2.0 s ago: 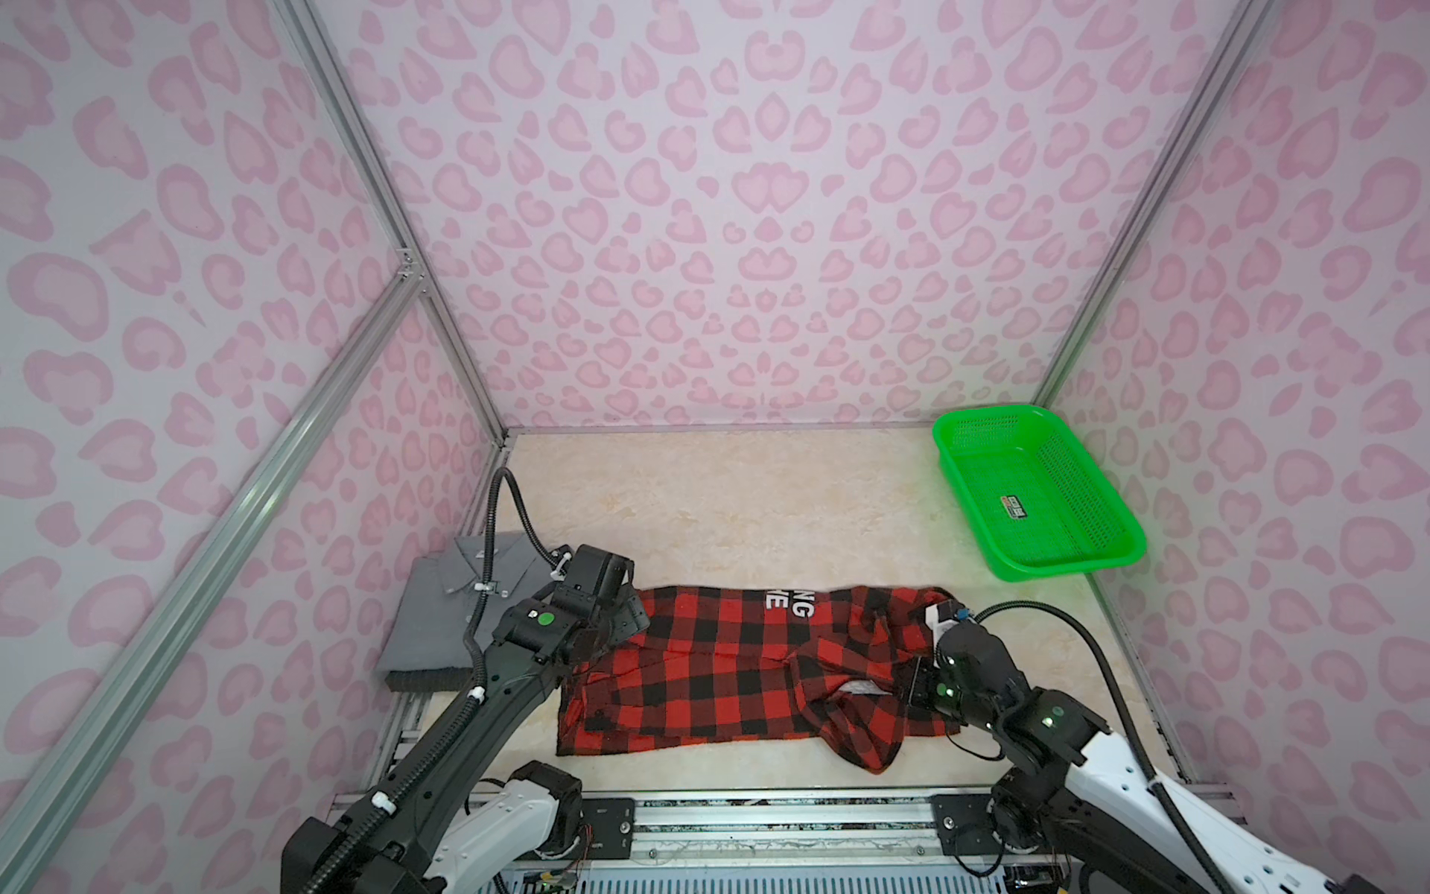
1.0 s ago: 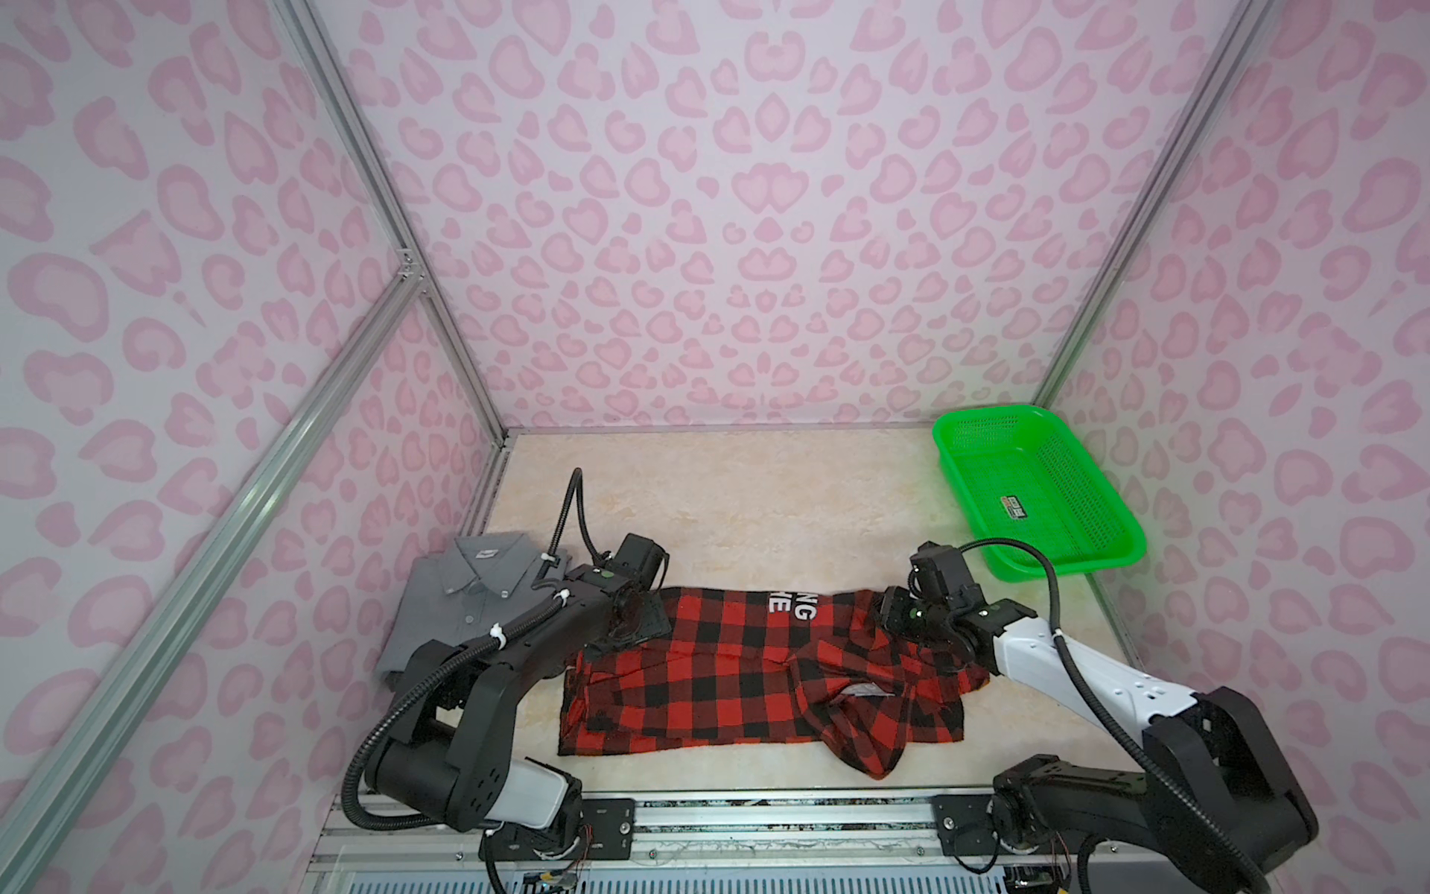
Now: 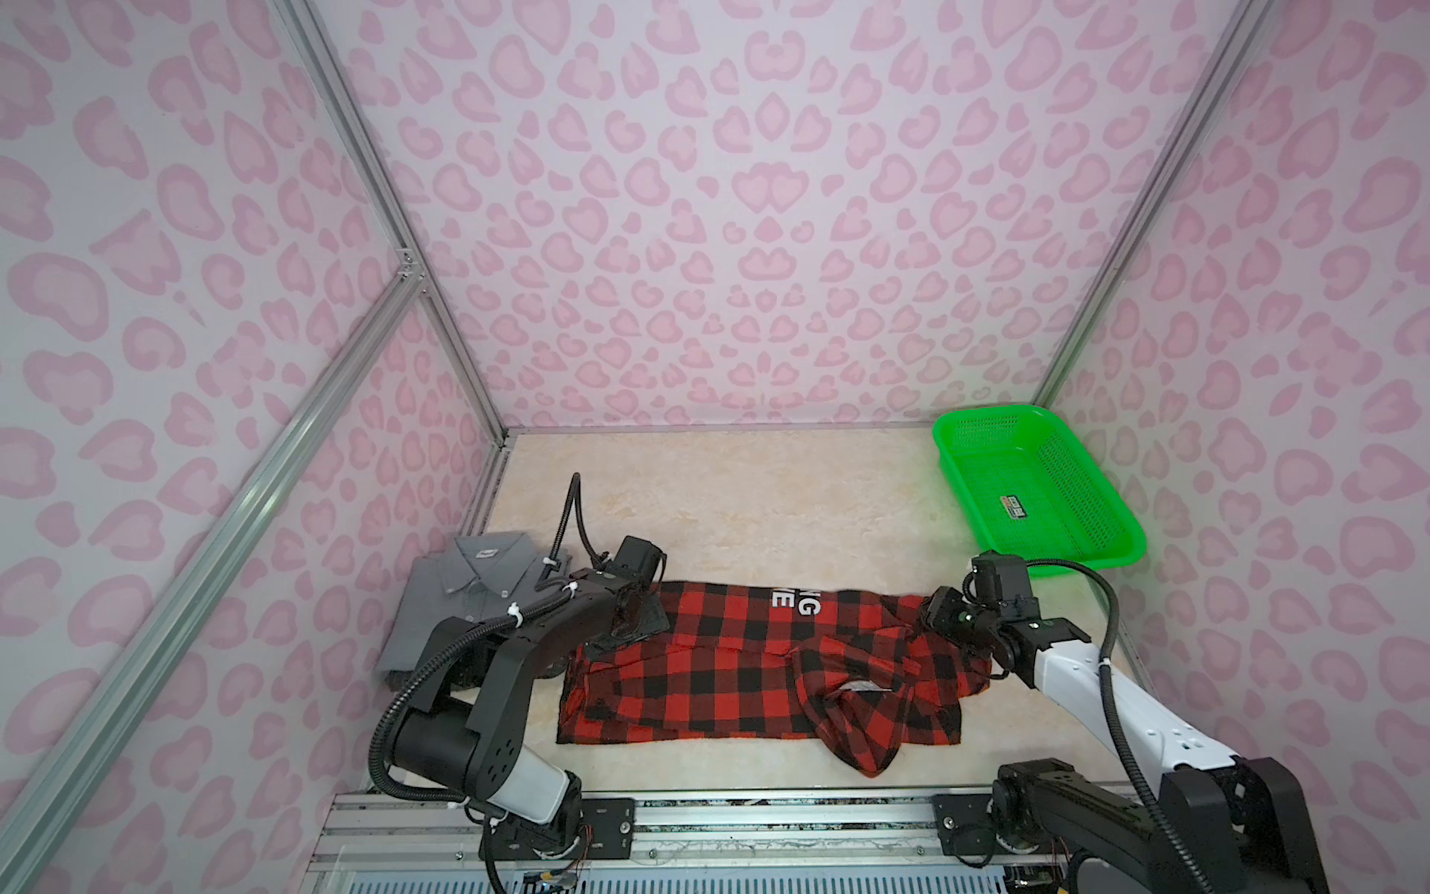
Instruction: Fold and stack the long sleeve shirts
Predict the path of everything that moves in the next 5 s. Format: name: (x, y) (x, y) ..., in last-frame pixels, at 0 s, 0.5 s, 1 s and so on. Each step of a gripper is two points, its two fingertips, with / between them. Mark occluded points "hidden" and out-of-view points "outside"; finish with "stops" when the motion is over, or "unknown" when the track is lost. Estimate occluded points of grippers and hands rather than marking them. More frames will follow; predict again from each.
red and black plaid shirt: (766, 666) (764, 658) (762, 634) stops
robot's left gripper: (603, 643)/(650, 624) (600, 642)/(646, 621) (599, 639)/(645, 618) (602, 633)/(649, 611) (601, 615)/(652, 588) (598, 625)/(650, 599) stops
robot's right gripper: (921, 607)/(943, 621) (904, 590)/(919, 600) (894, 532)/(913, 547) (875, 616)/(903, 626) (881, 692)/(911, 702) (877, 663)/(877, 663) (872, 631)/(875, 631) (861, 684)/(899, 680) (852, 707)/(882, 705) (860, 699)/(864, 699) (891, 621)/(892, 621)

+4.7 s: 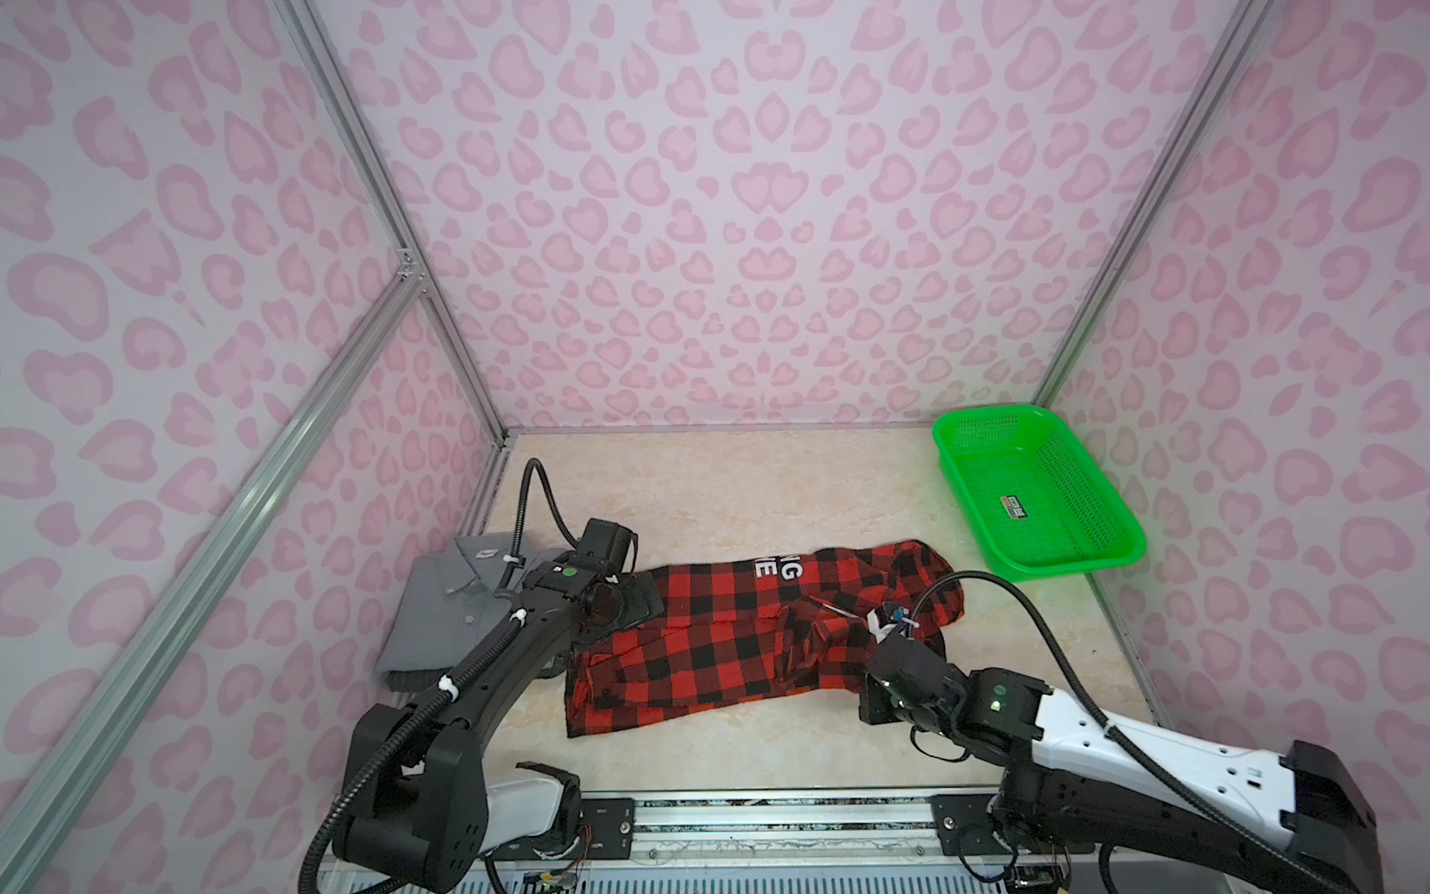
robot's left gripper: (602, 629)/(653, 604) (602, 626)/(653, 600) (581, 609)/(635, 580) (530, 604)/(584, 567) (513, 618)/(567, 577) stops
robot's right gripper: (860, 679)/(860, 679) (911, 599)/(911, 599) (846, 562)/(846, 562) (710, 544)/(711, 544) (641, 589)/(642, 588) (623, 590)/(623, 590) (619, 595)/(619, 595) (604, 592)/(625, 579) (666, 589)/(675, 585) (661, 585)/(667, 583) (629, 609)/(636, 606)

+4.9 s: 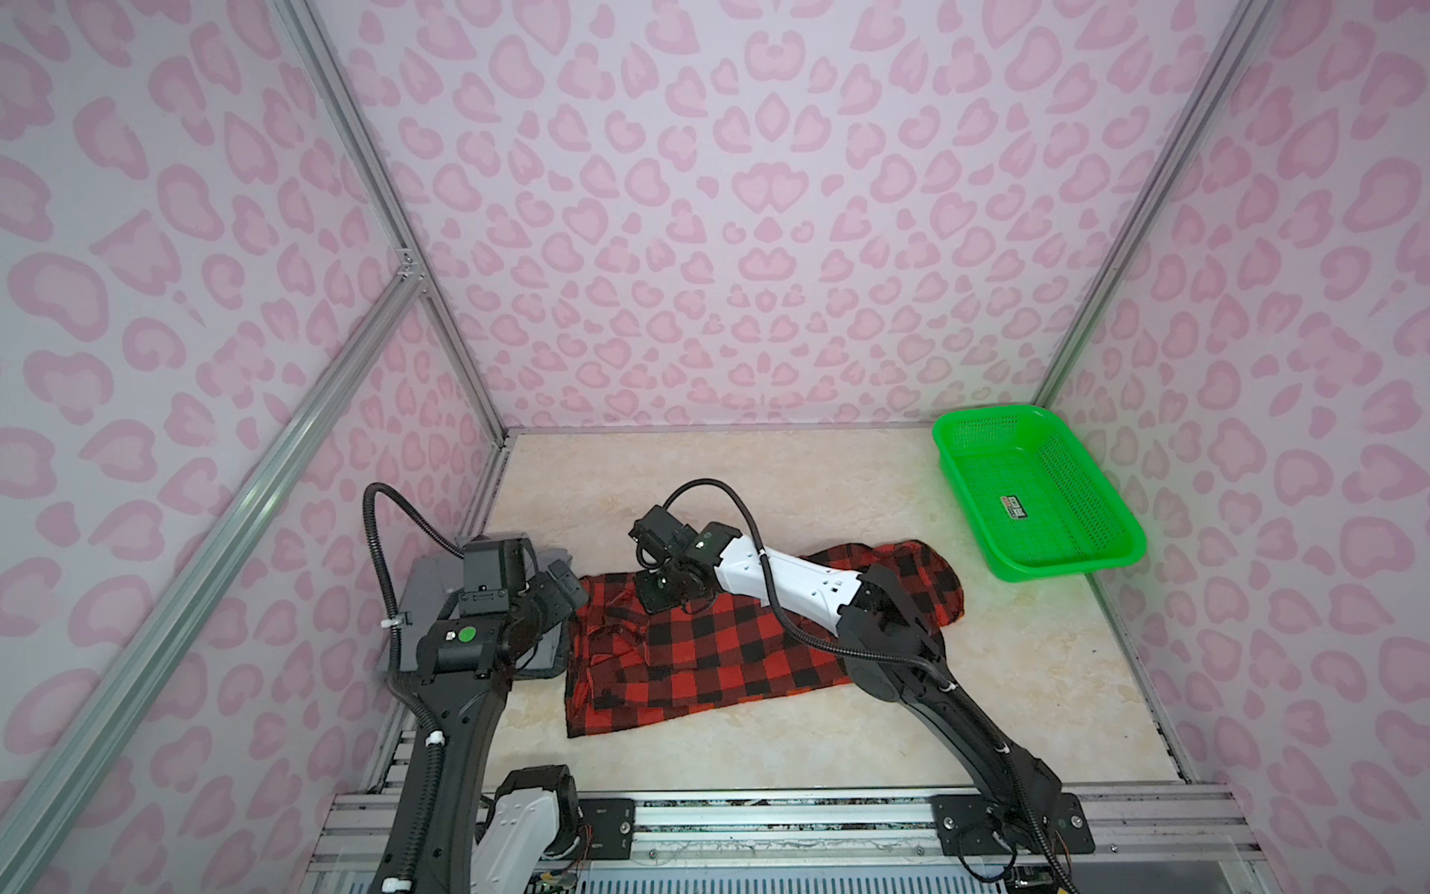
robot's left gripper: (520, 621)/(572, 581) (520, 621)/(572, 581) (527, 620)/(579, 583) (570, 618)/(621, 587) (591, 635)/(642, 605) (606, 641)/(656, 613) (608, 656)/(658, 628) (608, 660)/(658, 632) (605, 642)/(656, 615) (615, 607)/(664, 582) (619, 622)/(667, 597)
robot's right gripper: (641, 603)/(648, 601) (609, 610)/(618, 607) (774, 529)/(800, 530) (857, 552)/(874, 562) (856, 537)/(875, 546) (804, 584)/(822, 589) (808, 565)/(826, 569) (787, 615)/(803, 617) (847, 563)/(870, 570) (888, 559)/(901, 567) (904, 549)/(905, 550)

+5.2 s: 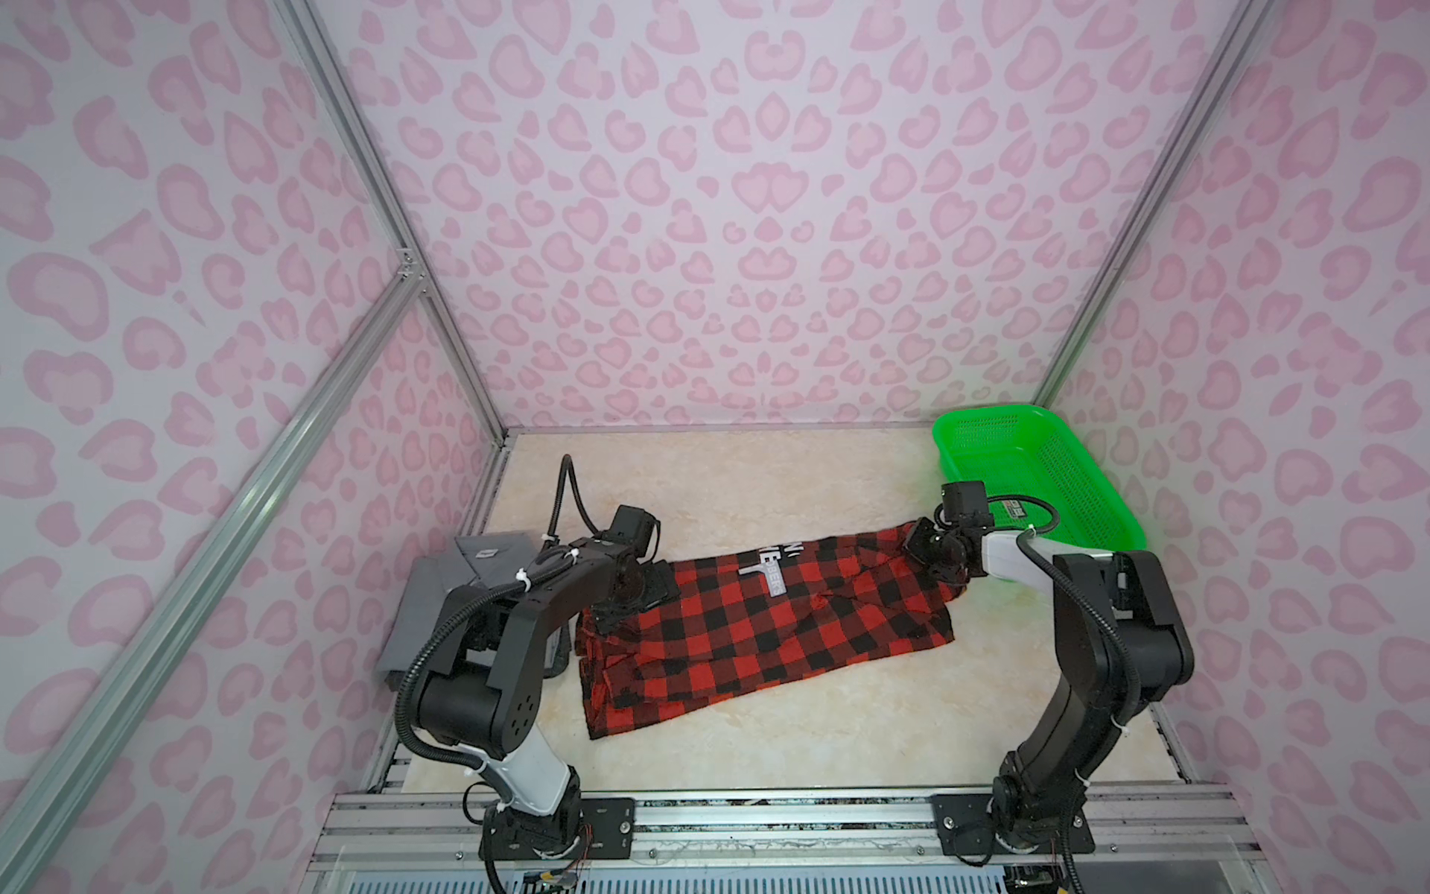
robot's left gripper: (619, 620)/(667, 595) (617, 613)/(665, 586) (628, 648)/(675, 620) (690, 682)/(740, 657) (719, 700)/(770, 672) (642, 689)/(694, 660) (639, 706)/(692, 680) (643, 697)/(696, 669) (662, 624)/(711, 606) (683, 595)/(725, 579) (702, 589)/(728, 579)
robot's right gripper: (904, 548)/(909, 551) (812, 578)/(826, 582) (803, 559)/(816, 563) (767, 521)/(780, 522) (764, 523)/(780, 521) (753, 619)/(769, 616) (763, 686)/(778, 683) (829, 649)/(848, 646) (849, 481)/(873, 489) (812, 473)/(831, 478) (758, 470)/(771, 473)

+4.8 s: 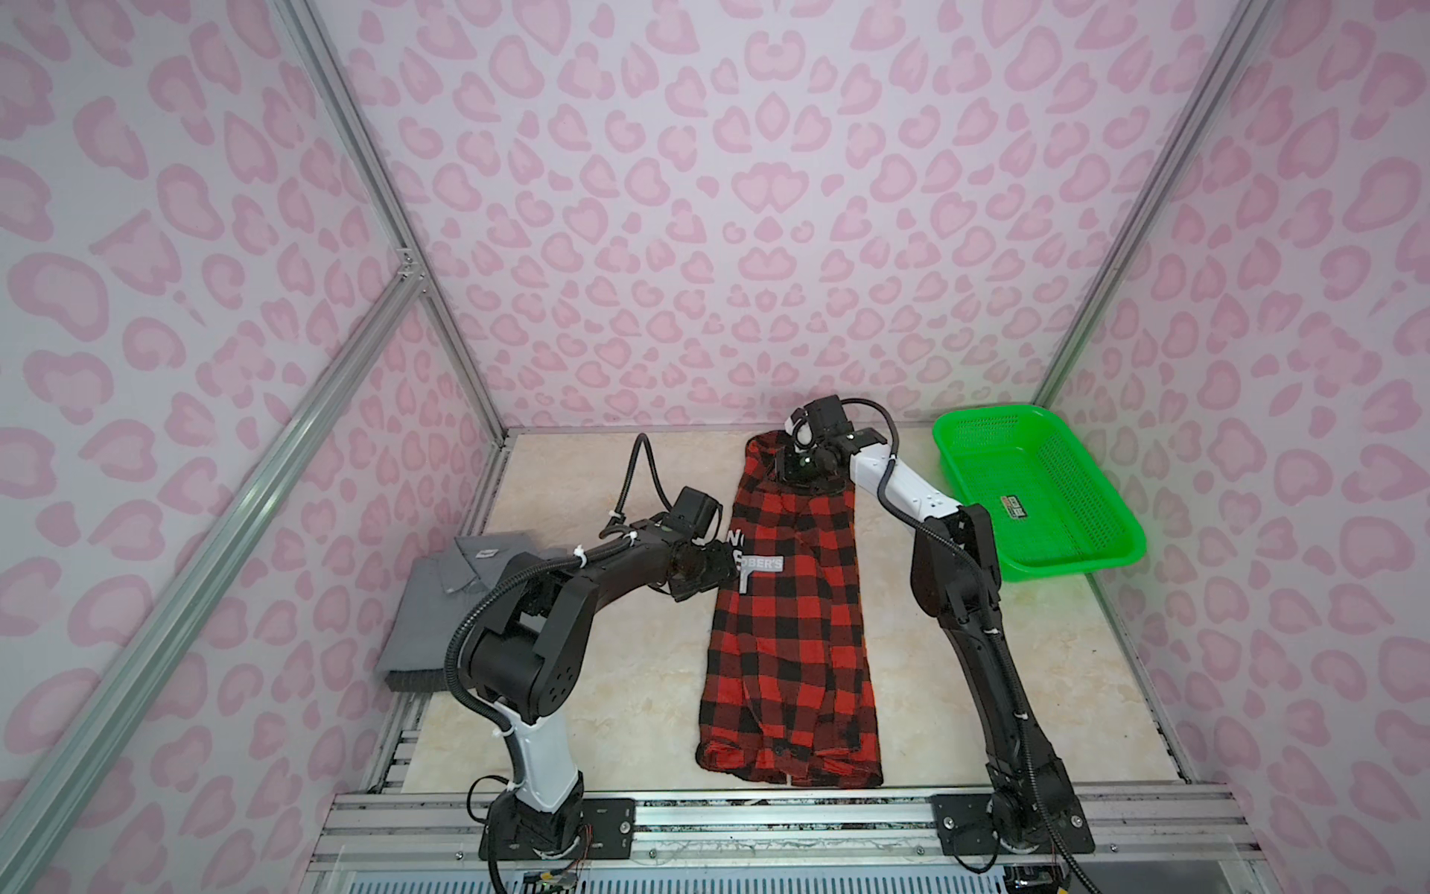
robot's left gripper: (701, 587)/(735, 573) (706, 586)/(727, 577) (707, 595)/(719, 590) (688, 652)/(727, 635) (705, 711)/(747, 693) (732, 746)/(774, 729) (757, 757)/(787, 747) (767, 755)/(785, 749) (770, 754)/(778, 751) (761, 743)/(763, 743) (771, 715)/(772, 714)
robot's right gripper: (766, 475)/(783, 479) (740, 486)/(748, 488) (746, 473)/(756, 474) (791, 533)/(821, 534) (837, 692)/(872, 693) (856, 733)/(887, 740) (866, 744)/(890, 750) (876, 750)/(895, 755) (880, 755)/(884, 756) (873, 741)/(874, 741) (862, 718)/(862, 719)

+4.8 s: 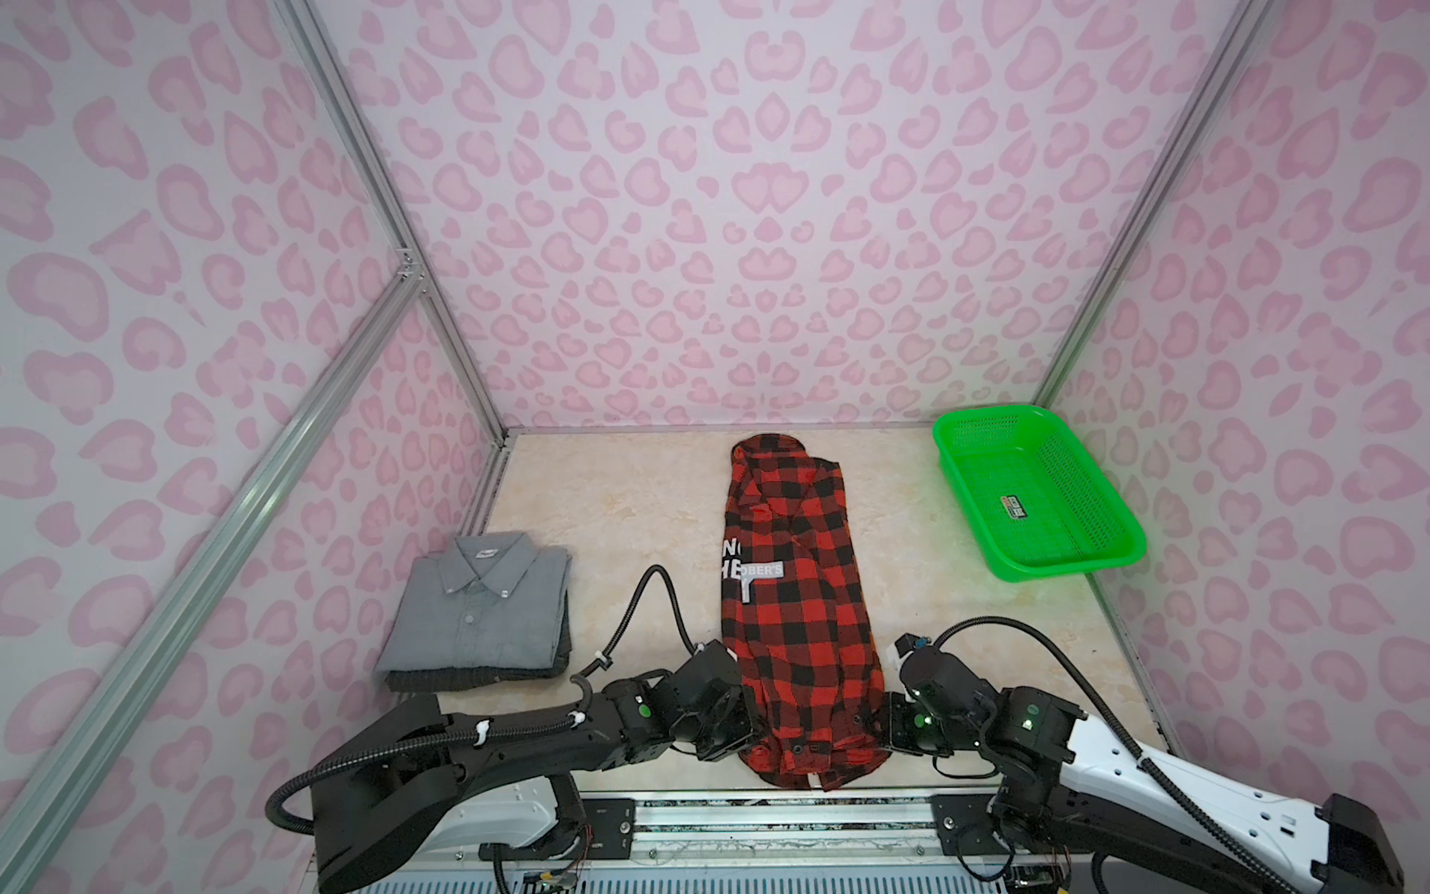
red and black plaid shirt: (798, 615) (795, 598) (792, 581) (790, 569) (788, 561) (786, 558) (784, 553) (784, 543) stops
robot's left gripper: (768, 729)/(769, 729) (764, 701)/(765, 700) (769, 667)/(770, 666) (761, 643)/(762, 642) (751, 628)/(753, 627) (746, 622)/(748, 620) (746, 605)/(748, 603) (743, 605)/(747, 599) (738, 607)/(754, 586) (723, 642)/(749, 608) (732, 658)/(759, 626)
robot's right gripper: (866, 726)/(867, 726) (856, 695)/(857, 695) (846, 658)/(846, 658) (841, 633)/(842, 633) (835, 621)/(835, 621) (831, 622)/(831, 622) (833, 600)/(833, 600) (840, 605)/(841, 605) (837, 595)/(848, 600) (845, 606)/(868, 615) (817, 636)/(840, 642)

